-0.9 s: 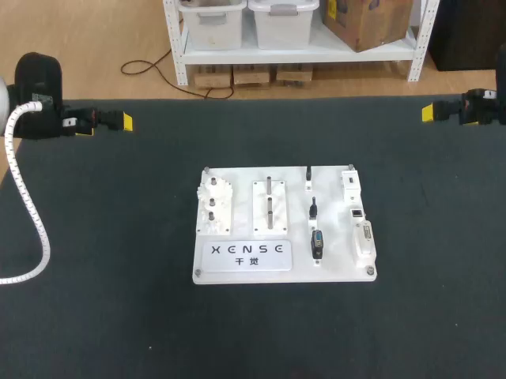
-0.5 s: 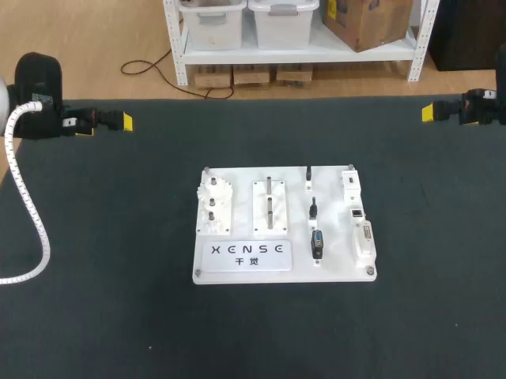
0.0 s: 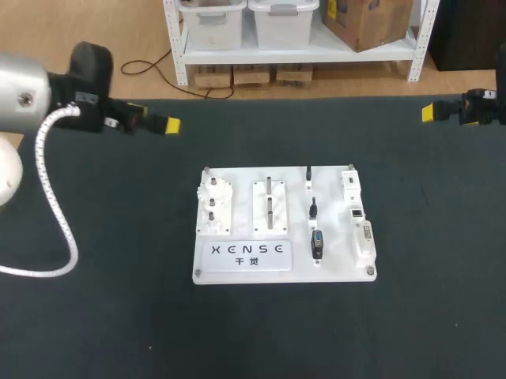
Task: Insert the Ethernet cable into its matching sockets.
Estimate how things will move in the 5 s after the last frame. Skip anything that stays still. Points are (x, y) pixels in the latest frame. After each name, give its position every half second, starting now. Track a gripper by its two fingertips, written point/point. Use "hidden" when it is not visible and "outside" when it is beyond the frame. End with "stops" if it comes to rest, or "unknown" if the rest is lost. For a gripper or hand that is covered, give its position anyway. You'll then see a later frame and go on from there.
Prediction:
robot's left gripper: (145, 122)/(175, 132) (206, 137)/(220, 166) (231, 163)/(226, 203) (236, 169)/(233, 207) stops
robot's right gripper: (422, 125)/(456, 128) (422, 125)/(456, 128) (422, 125)/(456, 128) (422, 125)/(456, 128) (422, 125)/(456, 128) (372, 142)/(408, 142) (313, 184)/(356, 183) (292, 211)/(338, 207) (296, 217)/(333, 213) (304, 217)/(325, 214) (310, 216)/(317, 216)

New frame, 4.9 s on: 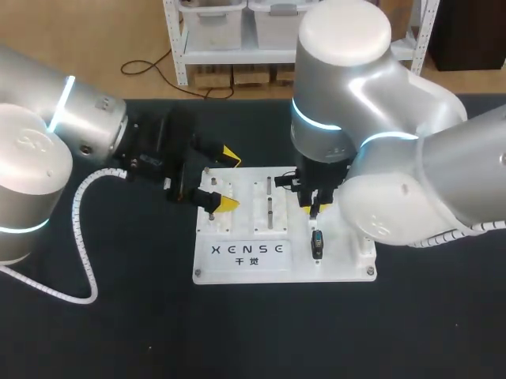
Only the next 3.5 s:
black Ethernet cable plug: (315, 209) (318, 202) (343, 195) (354, 197) (360, 201) (360, 201) (360, 204) (360, 206)
robot's right gripper: (310, 216)/(317, 216) (312, 210)/(319, 210) (337, 201)/(344, 201) (354, 204)/(361, 204) (354, 210)/(361, 210) (354, 209)/(361, 209) (354, 209)/(361, 208) (354, 214)/(361, 213)

